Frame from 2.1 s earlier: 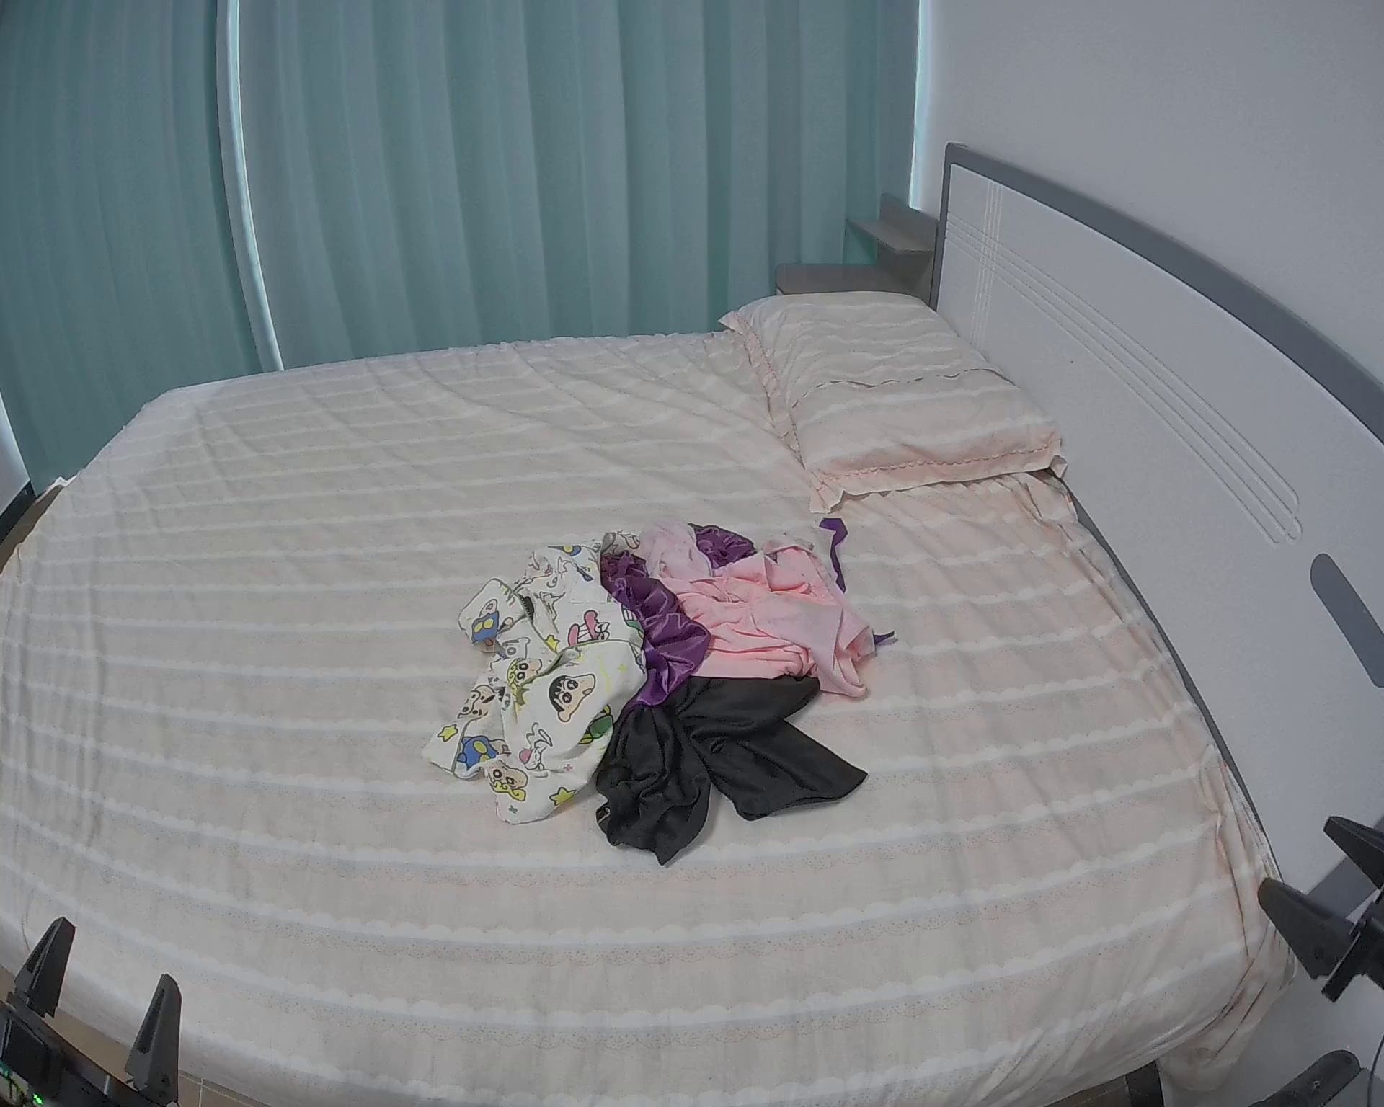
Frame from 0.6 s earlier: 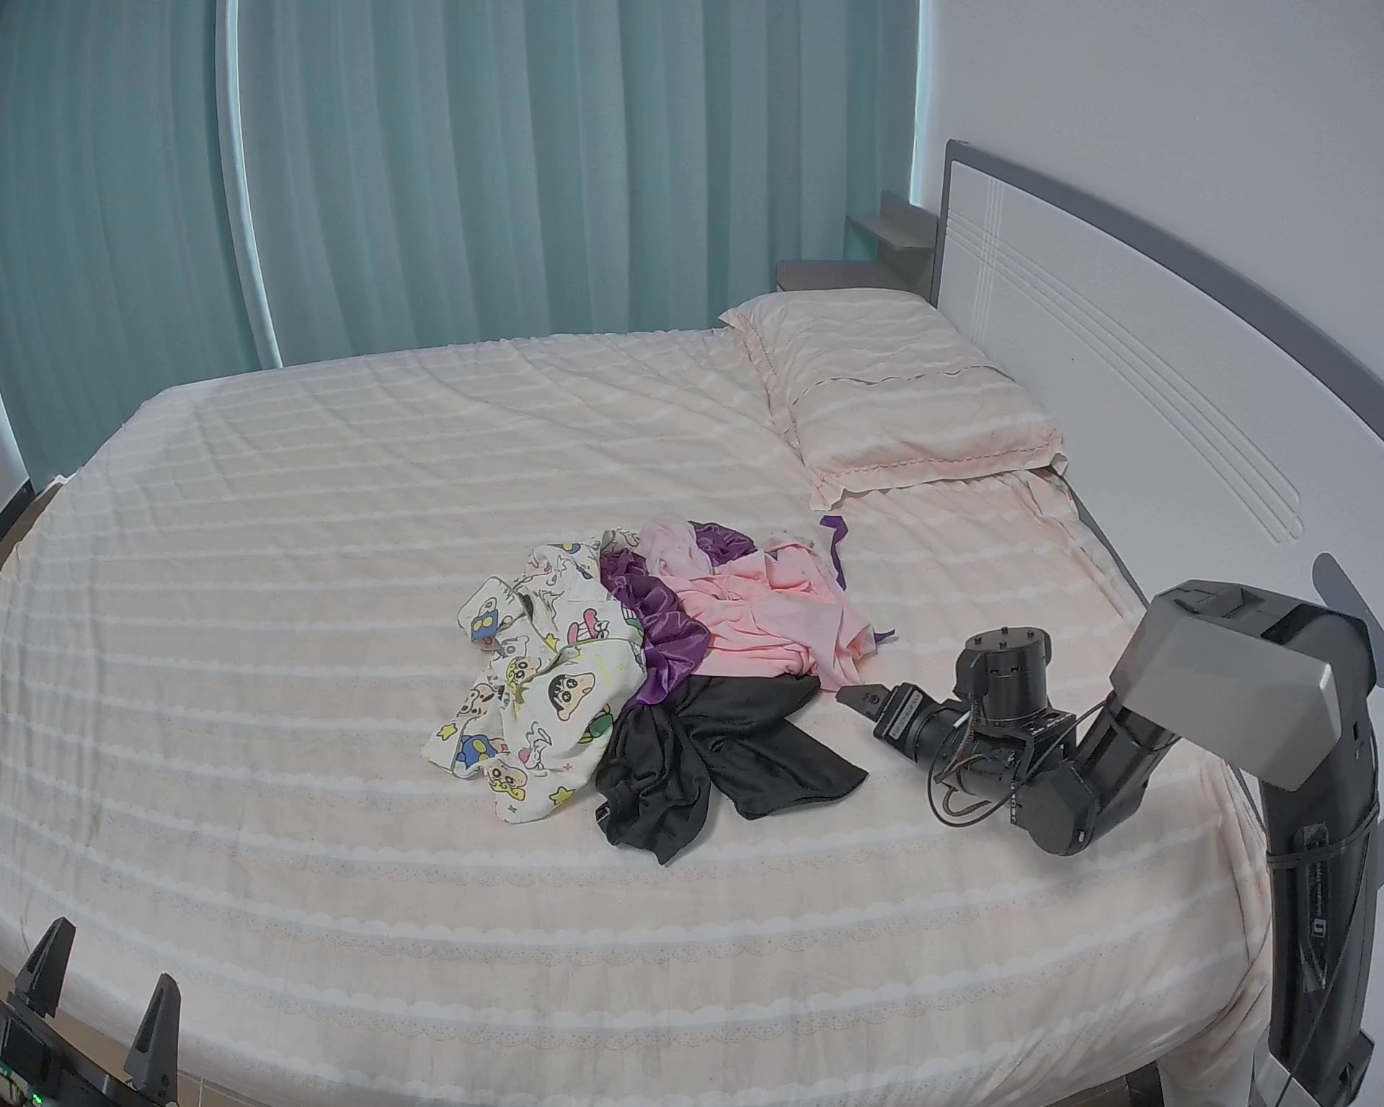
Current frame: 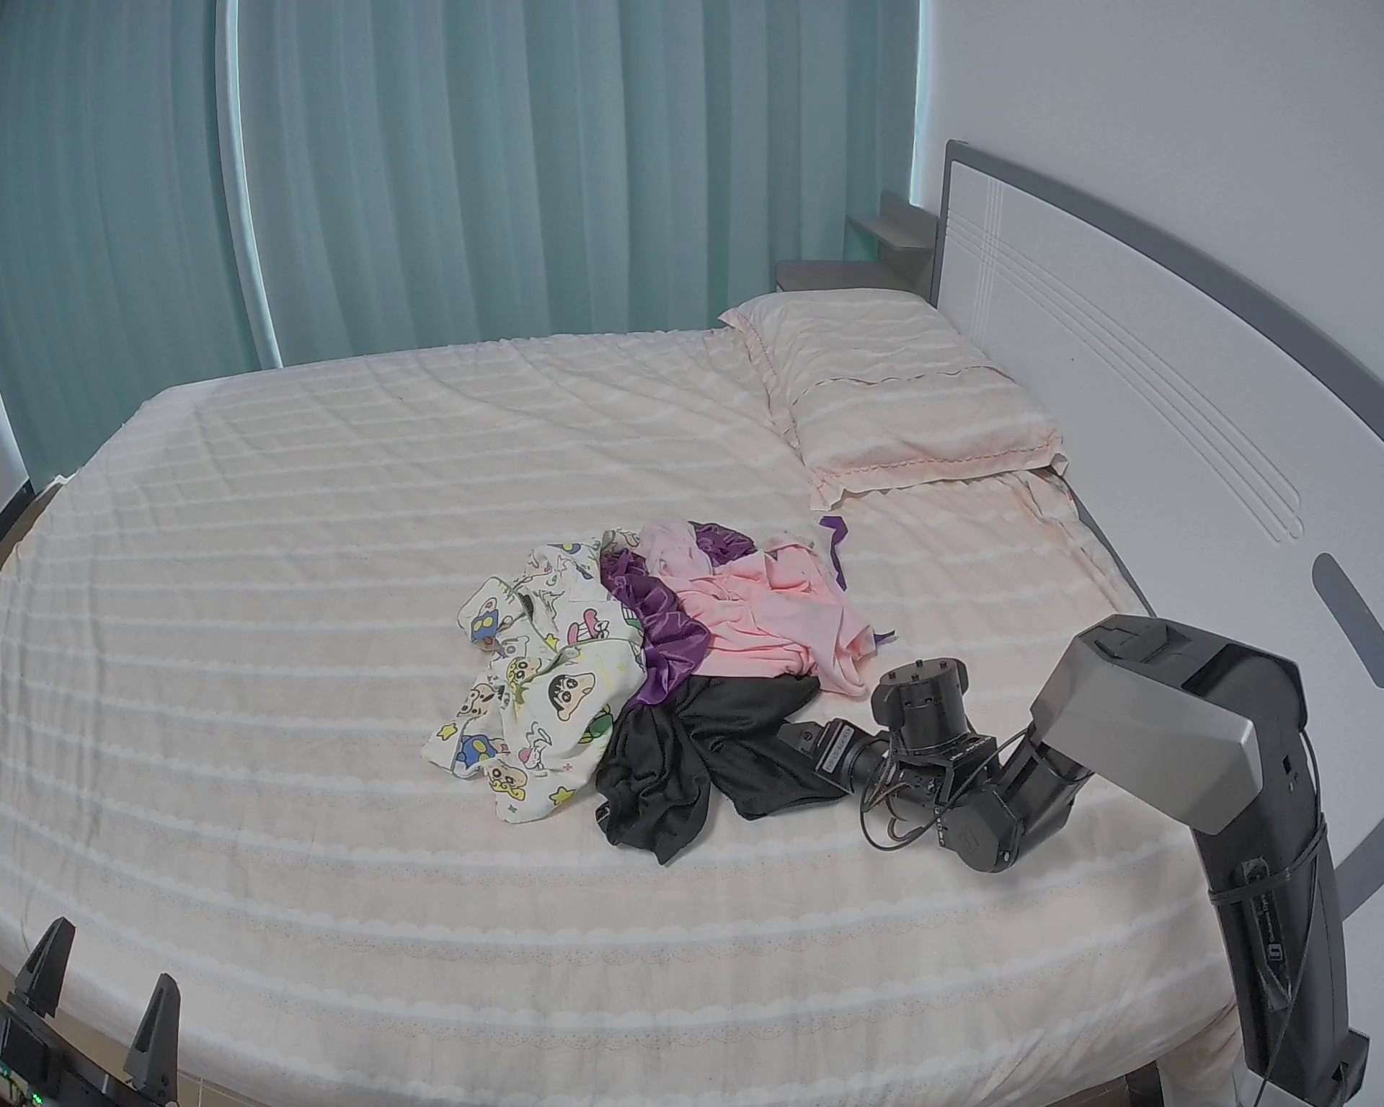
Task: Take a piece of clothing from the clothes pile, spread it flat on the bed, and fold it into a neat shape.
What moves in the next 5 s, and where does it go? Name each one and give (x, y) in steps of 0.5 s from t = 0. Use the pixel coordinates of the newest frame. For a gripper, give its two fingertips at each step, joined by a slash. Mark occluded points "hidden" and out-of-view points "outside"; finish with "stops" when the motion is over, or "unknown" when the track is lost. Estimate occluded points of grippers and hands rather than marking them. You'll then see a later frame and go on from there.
black T-shirt: (712, 759) (712, 759) (722, 759) (731, 759) (735, 759) (735, 759) (735, 759) (740, 757) (740, 750) (764, 717) (786, 737)
robot's left gripper: (68, 923)/(166, 976) (68, 922)/(166, 977) (10, 862)/(88, 923) (195, 930)/(278, 1031) (338, 924)/(423, 984) (507, 873)/(614, 877) (597, 839)/(698, 821) (624, 824)/(716, 801) (642, 819)/(650, 816) (621, 651)/(628, 647) (496, 461)/(504, 454)
robot's right gripper: (789, 731)/(859, 772) (806, 768)/(812, 770) (853, 771)/(858, 774) (882, 774)/(887, 777) (886, 773)/(891, 776) (888, 774)/(892, 777) (889, 774)/(894, 777) (889, 768)/(893, 771) (887, 760)/(892, 763) (888, 627)/(892, 631) (1005, 458)/(1006, 464)

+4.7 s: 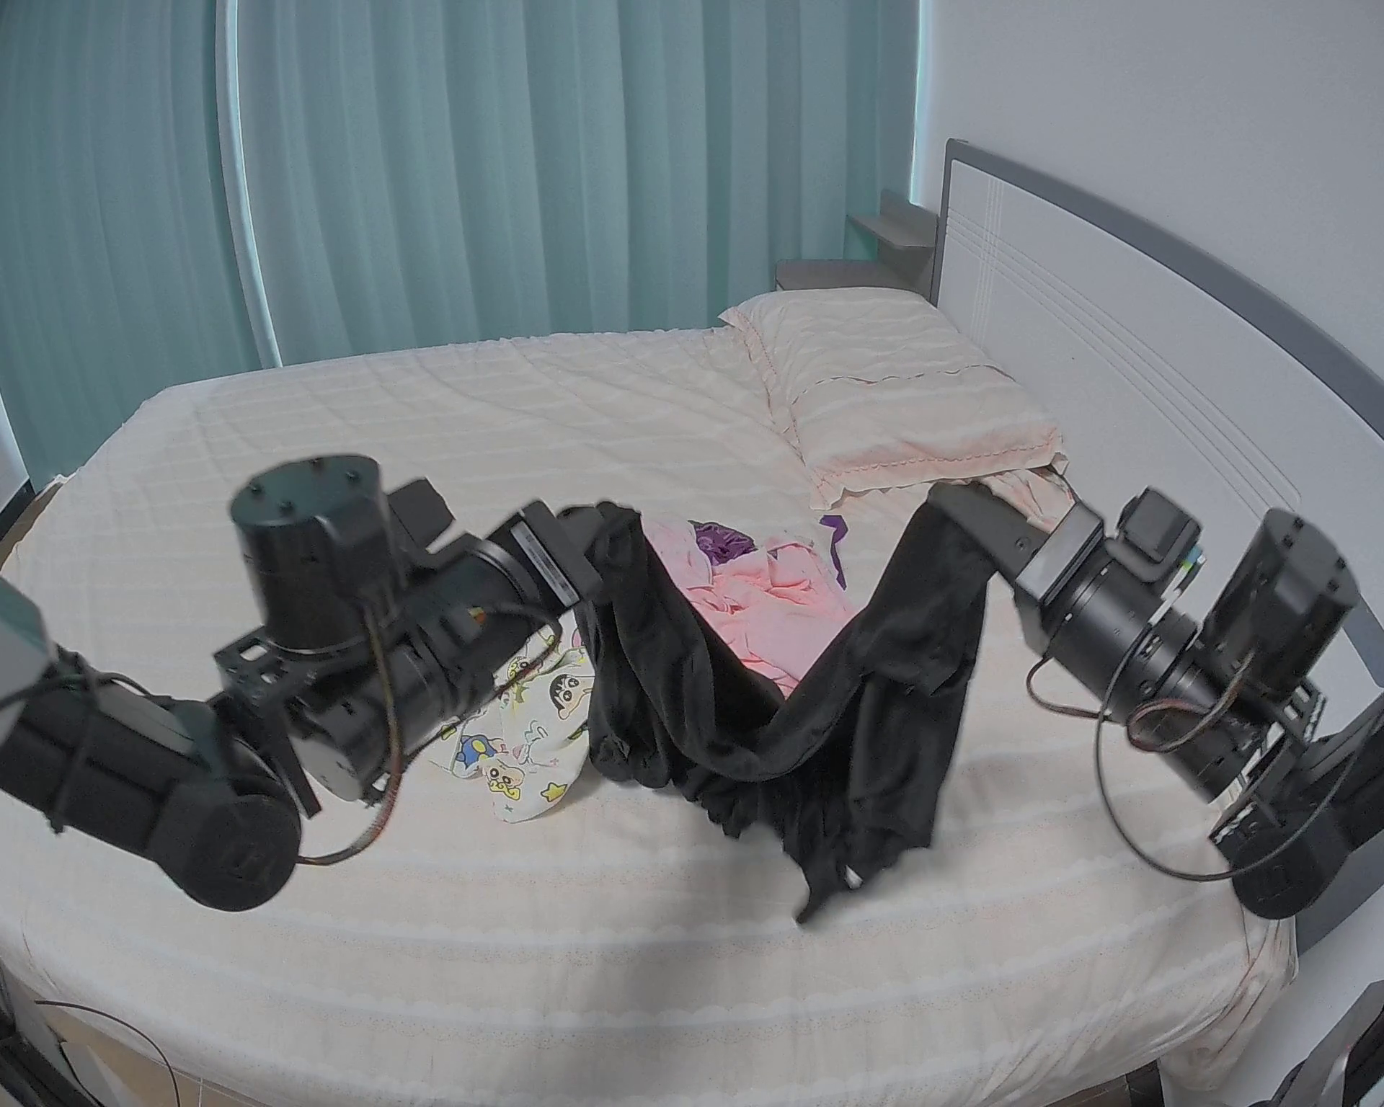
black T-shirt: (781, 698) (790, 763) (799, 812) (805, 815) (803, 798) (809, 793) (813, 791) (811, 798) (811, 810) stops
robot's left gripper: (587, 526)/(594, 520) (481, 543)/(488, 537) (482, 689)/(489, 684) (486, 714)/(493, 709) (484, 728)/(491, 723) (477, 711)/(484, 705) (469, 699)/(476, 694) (466, 695)/(472, 690) (461, 689)/(467, 683) (454, 680)/(460, 674) (449, 685)/(456, 680)
robot's right gripper: (940, 490)/(943, 495) (1011, 501)/(1013, 506) (1018, 558)/(1019, 564) (1017, 599)/(1018, 604) (1026, 590)/(1027, 595) (1017, 597)/(1019, 602) (1006, 598)/(1007, 603) (1006, 594)/(1007, 599) (1009, 586)/(1010, 591) stops

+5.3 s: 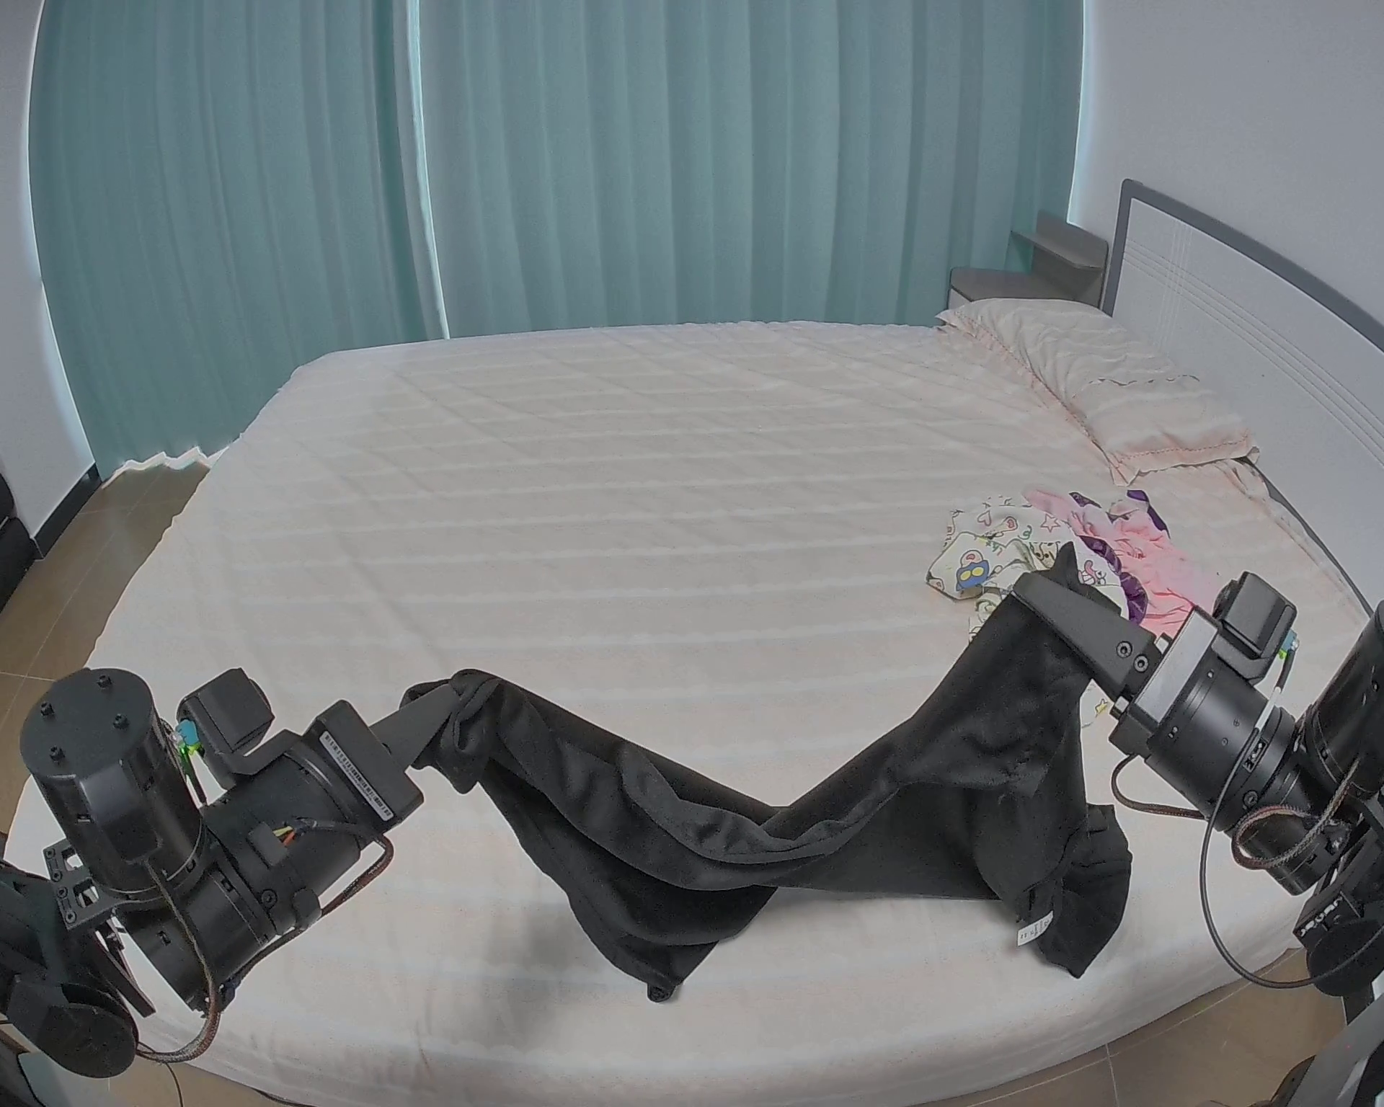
black T-shirt: (813, 819) (822, 813) (831, 806) (842, 765) (854, 716) (783, 711) (772, 765) (763, 821) (753, 868) (748, 895) (748, 897)
robot's left gripper: (443, 702)/(449, 697) (450, 732)/(456, 727) (413, 727)/(418, 722) (331, 643)/(334, 637) (310, 575)/(314, 567) (388, 616)/(394, 608) (418, 600)/(424, 593) (478, 652)/(484, 646) (486, 673)/(502, 654) (428, 708)/(486, 636) (408, 752)/(467, 682)
robot's right gripper: (1027, 582)/(1027, 586) (1073, 613)/(1073, 617) (1225, 570)/(1221, 574) outside/(1379, 352) (1204, 188)/(1203, 198) (1092, 267)/(1093, 274) (1030, 294)/(1032, 301) (980, 381)/(983, 387) (928, 467)/(946, 494) (929, 504)/(979, 568) (927, 614)/(983, 674)

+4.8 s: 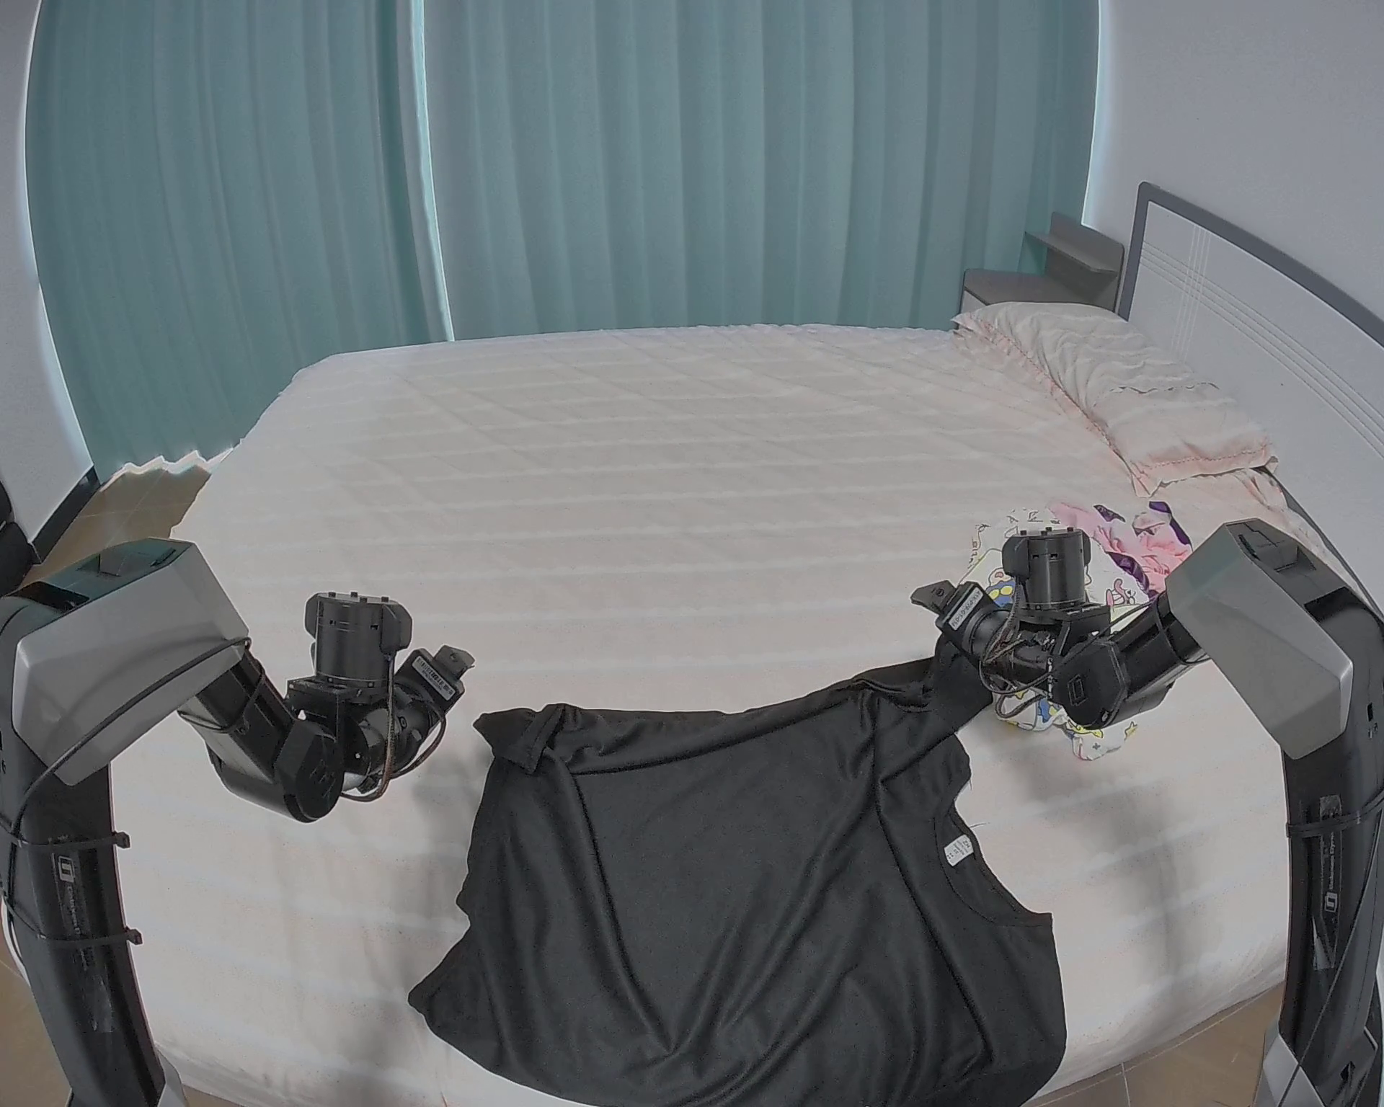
black T-shirt: (748, 897) (748, 897) (748, 897) (748, 897) (748, 897) (744, 897) (729, 902) (727, 903) (724, 904) (700, 904) (675, 908)
robot's left gripper: (409, 734)/(468, 664) (400, 802)/(461, 730) (407, 947)/(483, 890) (402, 984)/(486, 938) (396, 993)/(480, 952) (415, 1000)/(421, 998) (378, 1039)/(385, 1039) (333, 1052)/(435, 1047) (363, 928)/(456, 893) stops
robot's right gripper: (921, 596)/(977, 656) (944, 640)/(1002, 702) (975, 713)/(1035, 768) (971, 727)/(1030, 780) (975, 751)/(1034, 805) (985, 744)/(1042, 802) (984, 745)/(1041, 802) (969, 759)/(1028, 813) (966, 748)/(1025, 803) (961, 754)/(1021, 808) (950, 763)/(1012, 815)

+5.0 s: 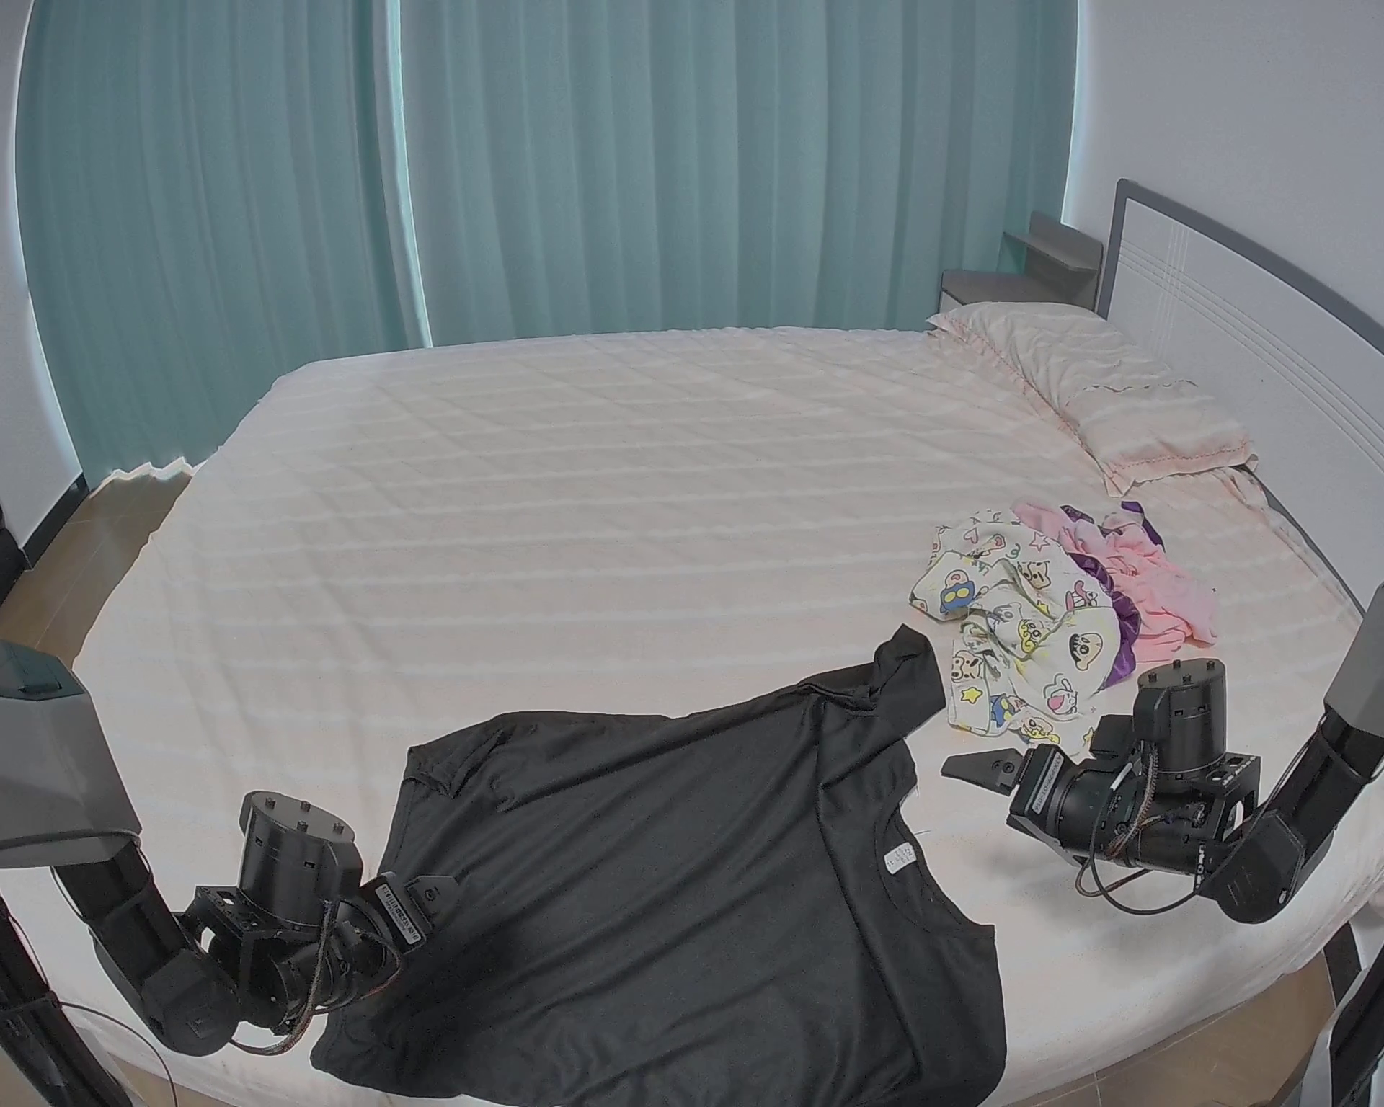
black T-shirt: (675, 908) (668, 936) (668, 936) (668, 936) (668, 936) (659, 920) (649, 904) (663, 876) (676, 849) (681, 849) (684, 857)
robot's left gripper: (364, 935)/(450, 886) (367, 923)/(451, 873) (394, 838)/(472, 777) (409, 798)/(480, 742) (439, 771)/(445, 766) (385, 693)/(389, 688) (367, 675)/(371, 671) (361, 677)/(364, 673) (346, 645)/(350, 641) (354, 616)/(358, 612) (365, 653)/(404, 609)
robot's right gripper: (950, 763)/(1012, 815) (939, 775)/(1002, 826) (939, 784)/(1003, 834) (937, 777)/(1000, 827) (936, 778)/(999, 827) (924, 725)/(986, 778) (877, 687)/(941, 738) (881, 712)/(886, 715) (910, 564)/(913, 568) (911, 543)/(915, 546) (874, 566)/(927, 604)

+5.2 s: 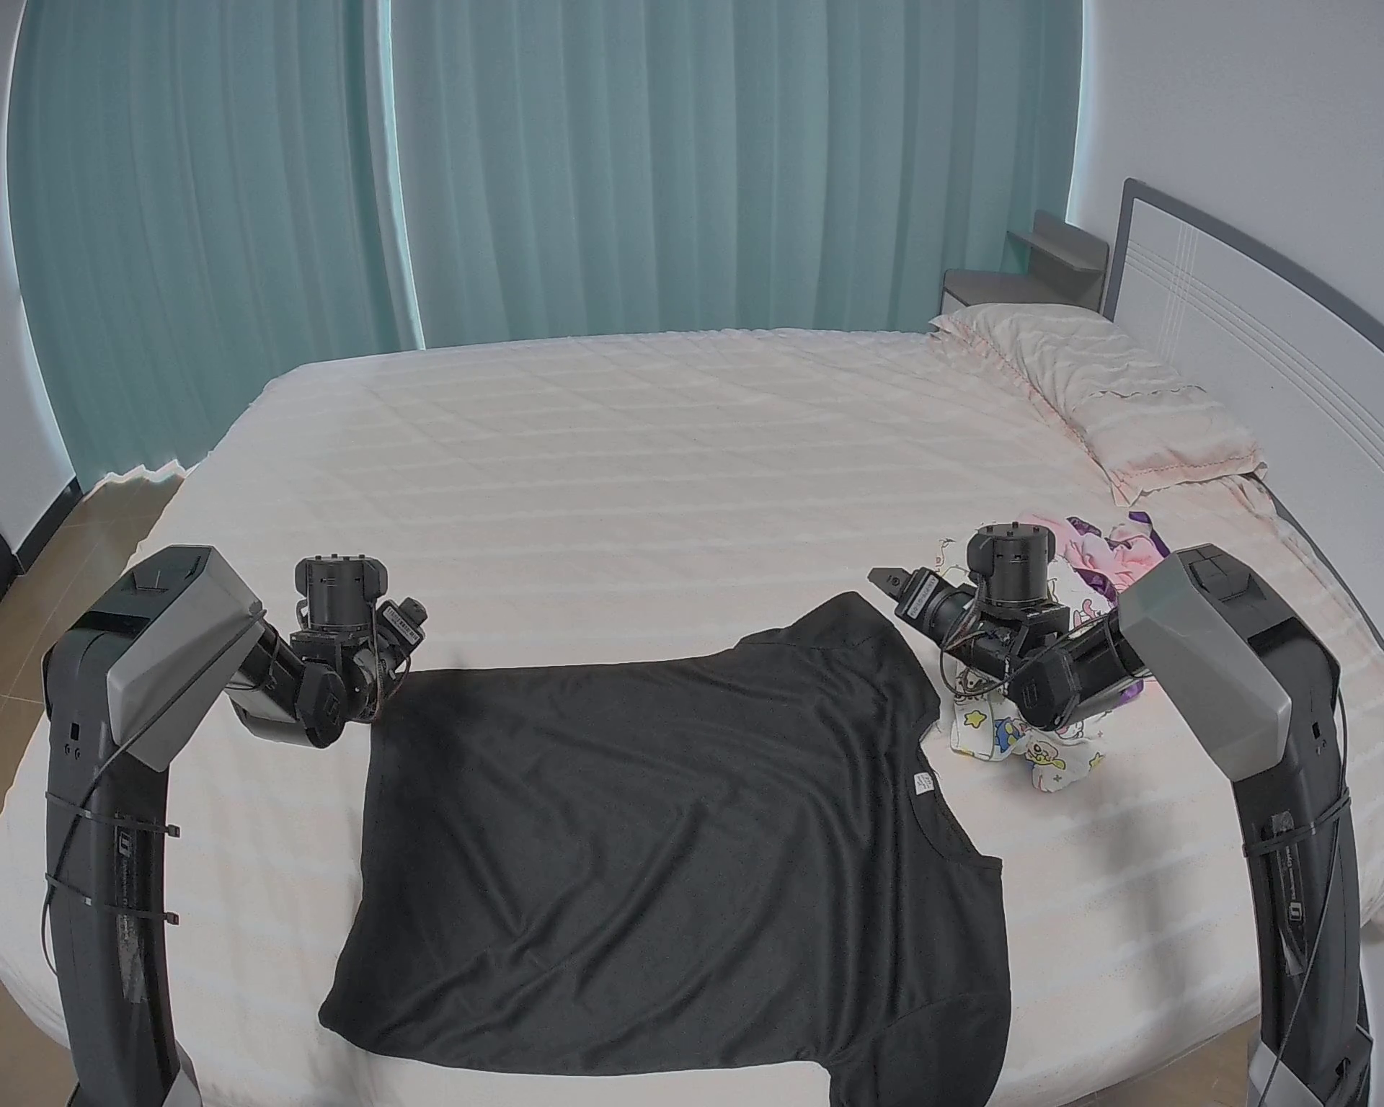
black T-shirt: (685, 860) (685, 860) (689, 831) (694, 790) (694, 787) (692, 786) (689, 781) stops
robot's left gripper: (361, 673)/(416, 612) (343, 723)/(404, 661) (340, 864)/(412, 808) (332, 932)/(408, 883) (356, 921)/(381, 905) (341, 919)/(346, 916) (345, 920)/(349, 917) (356, 929)/(360, 926) stops
robot's right gripper: (880, 574)/(941, 619) (915, 657)/(978, 707) (961, 772)/(1020, 828) (976, 832)/(1034, 886) (954, 881)/(1020, 924) (930, 891)/(1001, 919) (970, 838)/(974, 839) (945, 794)/(980, 798) (990, 826)/(1051, 846) (936, 938)/(1002, 953) (916, 923)/(985, 937)

